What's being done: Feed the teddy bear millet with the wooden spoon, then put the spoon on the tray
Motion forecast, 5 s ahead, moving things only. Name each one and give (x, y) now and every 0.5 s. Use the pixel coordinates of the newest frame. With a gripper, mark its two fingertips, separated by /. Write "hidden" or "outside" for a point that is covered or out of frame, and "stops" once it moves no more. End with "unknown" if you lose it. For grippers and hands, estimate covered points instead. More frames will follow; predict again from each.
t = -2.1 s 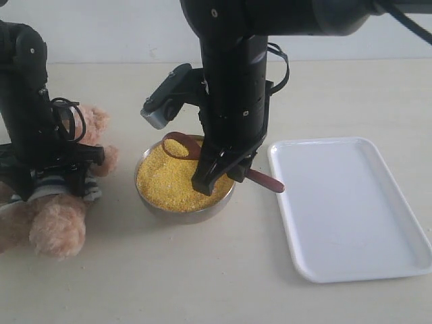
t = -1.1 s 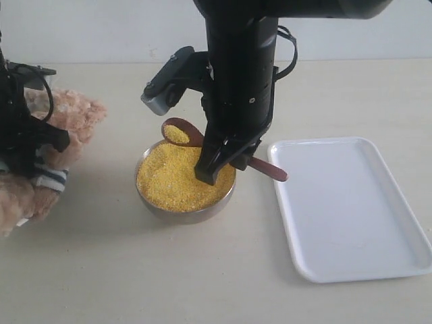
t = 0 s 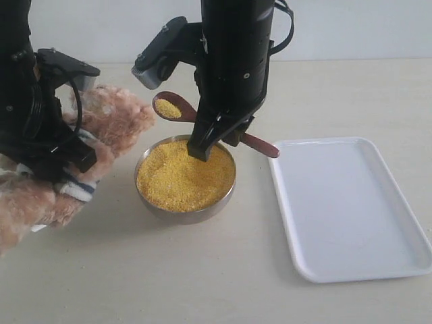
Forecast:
wooden spoon: (212, 124) (214, 122) (211, 114) (203, 105) (195, 110) (188, 115) (183, 118) (175, 107) (170, 113) (163, 119) (153, 114)
teddy bear in striped sweater: (62, 166) (63, 170) (62, 173) (61, 178) (63, 179) (66, 181) (67, 182) (67, 182) (73, 184) (76, 186) (77, 186)
robot's left gripper: (45, 177)/(58, 184) (39, 182)/(51, 189) (39, 183)/(50, 190) (34, 193)/(44, 200) (43, 197)/(54, 204) (43, 197)/(54, 204) (43, 197)/(54, 204) (43, 197)/(54, 204) (45, 198)/(55, 205) (57, 203)/(67, 211) (56, 202)/(66, 210)
robot's right gripper: (230, 142)/(234, 135) (233, 140)/(237, 133) (226, 126)/(230, 119) (225, 123)/(229, 116) (214, 130)/(218, 123) (208, 135)/(212, 127) (204, 139)/(208, 132) (202, 136)/(206, 129) (189, 140)/(193, 133) (172, 130)/(176, 124) (171, 130)/(175, 124)

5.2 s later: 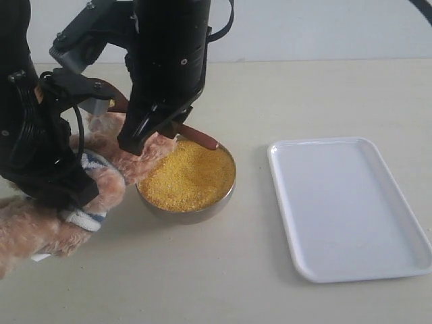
teddy bear in striped sweater: (77, 186) (77, 186) (76, 186) (76, 186) (76, 186) (75, 187) (73, 188) (70, 190) (69, 191) (68, 191) (65, 192)
robot's left gripper: (56, 202)/(66, 210) (55, 202)/(66, 210) (56, 202)/(66, 210) (55, 202)/(65, 209) (55, 202)/(65, 209) (55, 202)/(65, 209) (51, 205)/(61, 212) (49, 206)/(58, 214) (47, 207)/(57, 215) (43, 209)/(53, 217) (41, 209)/(50, 216)
robot's right gripper: (167, 132)/(172, 125) (172, 138)/(176, 130) (172, 135)/(175, 128) (172, 135)/(175, 128) (170, 134)/(173, 126) (169, 134)/(173, 126) (172, 136)/(175, 128) (171, 137)/(174, 128) (168, 140)/(171, 131) (166, 146)/(170, 137) (163, 139)/(167, 130)

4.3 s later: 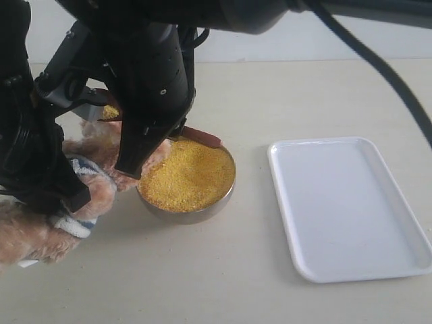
wooden spoon: (149, 117) (148, 116) (148, 114) (148, 111) (148, 109) (139, 102) (138, 101) (138, 101) (136, 100) (134, 96) (135, 91)
teddy bear in striped sweater: (69, 191) (66, 191) (65, 191) (66, 190) (67, 189) (64, 183) (66, 181) (62, 192) (60, 190) stops
robot's left gripper: (47, 207)/(57, 215) (42, 210)/(51, 217) (41, 209)/(50, 216) (42, 208)/(51, 216) (43, 208)/(52, 215) (38, 199)/(48, 206) (41, 197)/(52, 204) (34, 215)/(44, 222) (30, 208)/(41, 215) stops
robot's right gripper: (167, 141)/(171, 132) (164, 144)/(167, 135) (166, 134)/(169, 125) (165, 132)/(168, 123) (165, 130)/(168, 122) (158, 124)/(161, 115) (159, 120)/(162, 112) (162, 119)/(166, 110) (157, 126)/(160, 117) (157, 114)/(160, 105) (158, 112)/(161, 103)

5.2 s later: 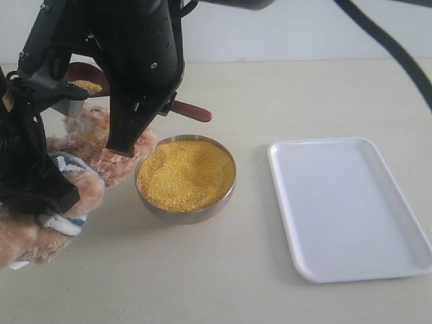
wooden spoon: (135, 91) (136, 88) (132, 90) (135, 96) (136, 100) (139, 113) (150, 91) (193, 107) (235, 149) (235, 153) (232, 144)
teddy bear in striped sweater: (59, 188) (59, 188) (59, 188) (59, 188) (58, 190) (62, 192) (63, 191) (49, 179) (43, 173) stops
robot's left gripper: (31, 208)/(41, 215) (31, 208)/(41, 215) (31, 208)/(41, 215) (31, 208)/(41, 215) (29, 210)/(40, 217) (35, 213)/(45, 220) (36, 213)/(47, 219) (19, 203)/(30, 208) (10, 197)/(21, 202) stops
robot's right gripper: (159, 111)/(162, 102) (158, 108)/(161, 99) (154, 108)/(156, 98) (159, 112)/(161, 102) (158, 114)/(159, 104) (158, 139)/(161, 131) (176, 107)/(180, 99) (203, 125)/(207, 118) (254, 172)/(258, 165) (251, 170)/(254, 162) (250, 148)/(252, 140)

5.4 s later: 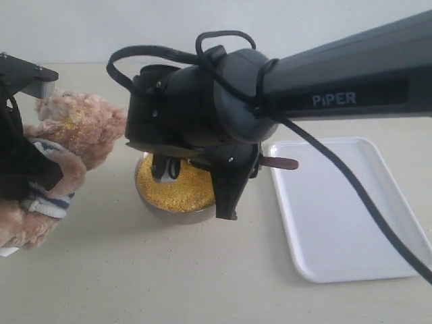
wooden spoon: (234, 159) (232, 160) (229, 151) (228, 149) (231, 157) (221, 176) (219, 184) (219, 188) (205, 182) (215, 180) (205, 175)
robot's right gripper: (257, 168)/(257, 160) (256, 165)/(256, 157) (254, 152)/(255, 144) (254, 150)/(254, 142) (255, 157)/(255, 149) (242, 187)/(242, 179) (243, 197)/(243, 188) (243, 202)/(243, 193) (229, 198)/(231, 190) (238, 198)/(240, 190) (228, 191)/(230, 183)

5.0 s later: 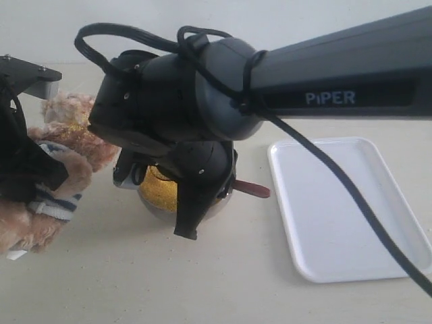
wooden spoon: (205, 175) (200, 164) (201, 143) (203, 122) (174, 106) (158, 103) (151, 101) (146, 108) (135, 117) (126, 128) (125, 130)
teddy bear in striped sweater: (47, 173) (47, 174) (47, 177) (47, 180) (51, 192) (52, 194) (54, 196) (56, 197) stops
robot's left gripper: (20, 199)/(30, 204) (20, 199)/(31, 203) (19, 199)/(30, 204) (18, 203)/(28, 208) (22, 219)/(32, 224) (24, 219)/(34, 224) (25, 219)/(35, 224) (27, 222)/(37, 227) (32, 222)/(41, 227) stops
robot's right gripper: (228, 191)/(230, 183) (222, 187)/(225, 179) (232, 171)/(235, 163) (225, 143)/(229, 135) (192, 121)/(197, 114) (183, 137)/(187, 130) (173, 122)/(178, 115) (169, 125)/(175, 118) (151, 143)/(156, 136) (144, 152)/(149, 144) (148, 148)/(152, 140)

